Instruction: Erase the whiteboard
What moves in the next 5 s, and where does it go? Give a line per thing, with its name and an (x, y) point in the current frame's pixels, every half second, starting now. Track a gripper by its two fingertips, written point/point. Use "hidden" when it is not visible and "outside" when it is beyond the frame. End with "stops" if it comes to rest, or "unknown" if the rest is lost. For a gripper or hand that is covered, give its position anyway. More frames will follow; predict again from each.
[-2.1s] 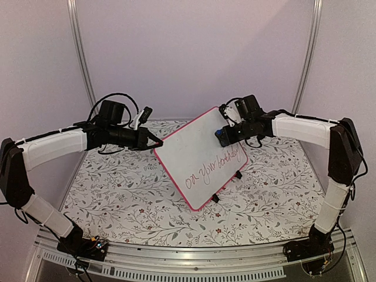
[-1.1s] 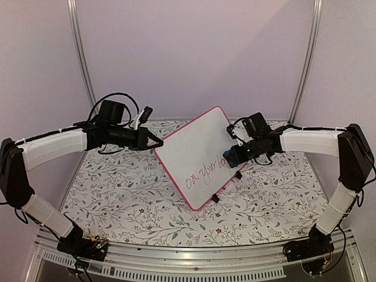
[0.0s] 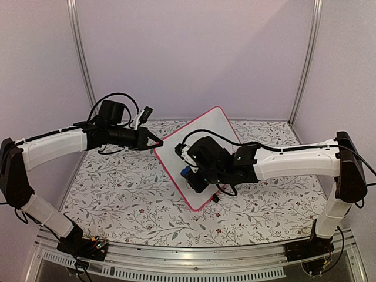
blue eraser: (189, 177) (184, 180) (185, 184) (190, 192) (194, 194) (186, 168) (190, 179) (197, 185) (198, 173) (200, 173) (202, 184)
robot's right gripper: (188, 177)/(192, 173) (182, 180)/(186, 176) (182, 185)/(186, 181) (189, 193)/(193, 189) (195, 197)/(198, 194) (183, 167)/(187, 164) (189, 179)/(193, 176) (197, 190)/(201, 187) (192, 160)/(196, 157) (200, 177)/(204, 174) (208, 192)/(211, 189)

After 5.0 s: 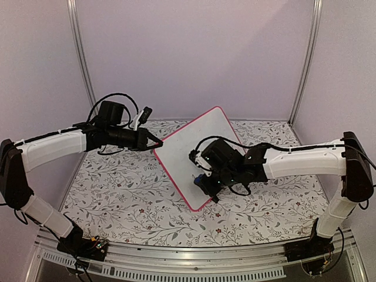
blue eraser: (202, 184) (196, 171) (205, 187) (195, 164) (193, 176) (202, 190) (207, 185) (207, 155) (206, 165) (209, 181) (208, 170)
robot's right gripper: (201, 184)/(205, 181) (194, 172)/(198, 169) (204, 187)/(208, 184) (194, 165)/(198, 162) (190, 176)/(194, 173) (201, 192)/(204, 189) (210, 188)/(214, 185) (205, 158)/(209, 155) (203, 166)/(207, 164) (208, 182)/(211, 180) (207, 174)/(211, 171)

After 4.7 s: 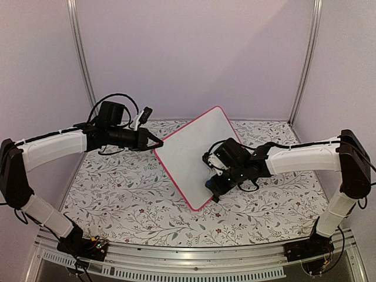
blue eraser: (212, 187) (205, 154) (210, 173) (215, 181) (207, 162) (205, 163) (212, 181) (216, 191) (212, 167) (216, 170) (220, 176)
robot's right gripper: (211, 188)/(215, 185) (204, 154)/(208, 152) (210, 175)/(214, 172) (215, 183)/(219, 180) (206, 159)/(210, 157) (203, 162)/(207, 160) (211, 182)/(215, 180) (216, 194)/(219, 192) (211, 167)/(215, 164) (214, 167)/(218, 165) (221, 181)/(225, 178)

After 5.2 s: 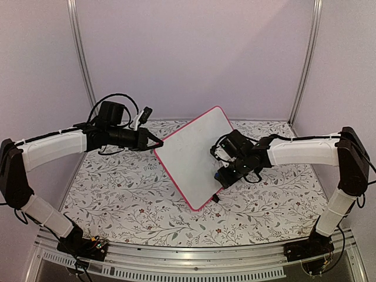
blue eraser: (221, 179) (214, 160) (219, 171) (219, 168) (218, 158) (220, 161) (226, 174) (226, 172) (222, 159) stops
robot's right gripper: (221, 179)/(224, 176) (214, 160)/(218, 157) (219, 173)/(223, 170) (221, 173)/(225, 171) (218, 155)/(221, 153) (219, 162)/(223, 160) (225, 175)/(228, 173) (225, 175)/(229, 173) (220, 155)/(224, 154) stops

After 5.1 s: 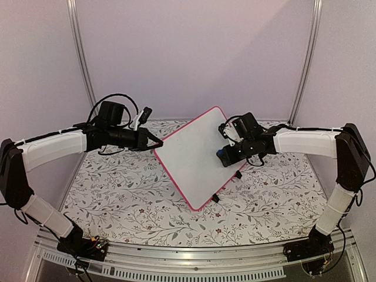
blue eraser: (223, 157) (226, 166) (229, 174) (229, 177) (220, 174) (224, 179) (229, 160) (228, 154) (230, 161) (232, 163) (231, 148)
robot's right gripper: (222, 158)/(225, 157) (225, 169)/(229, 167) (228, 176)/(231, 175) (228, 176)/(231, 174) (219, 174)/(222, 172) (222, 182)/(226, 180) (229, 159)/(233, 157) (227, 154)/(231, 152) (229, 164)/(233, 163) (231, 165)/(235, 164) (229, 148)/(232, 147)

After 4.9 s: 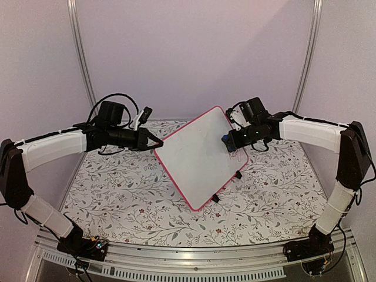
blue eraser: (229, 142) (237, 163) (239, 163) (234, 146) (234, 146) (235, 145) (236, 144) (236, 145) (232, 152) (234, 162) (237, 169)
robot's right gripper: (227, 143)/(231, 142) (235, 164)/(239, 163) (236, 163)/(240, 162) (232, 145)/(236, 144) (232, 145)/(236, 145) (233, 144)/(236, 143) (234, 143)/(237, 142) (234, 145)/(238, 144) (230, 152)/(233, 151) (232, 162)/(235, 161) (234, 168)/(238, 167)

